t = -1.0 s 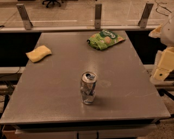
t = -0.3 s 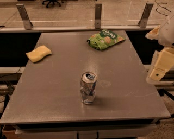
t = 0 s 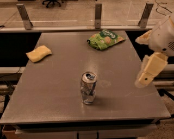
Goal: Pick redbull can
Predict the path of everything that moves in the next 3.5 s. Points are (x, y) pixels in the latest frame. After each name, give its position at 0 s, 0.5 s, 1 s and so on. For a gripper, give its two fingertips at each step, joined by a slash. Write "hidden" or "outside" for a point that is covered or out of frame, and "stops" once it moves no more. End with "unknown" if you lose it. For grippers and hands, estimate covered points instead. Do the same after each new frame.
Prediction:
dented silver Red Bull can: (88, 88) (88, 88) (88, 88) (88, 88) (88, 86) (89, 82) (97, 65) (102, 52)
robot gripper: (138, 85)/(136, 40) (116, 95)/(116, 48) (94, 105)/(97, 57) (85, 104)/(91, 65) (79, 95)/(85, 74) (80, 86)/(86, 73) (88, 67)/(93, 56) (94, 53)/(99, 44)

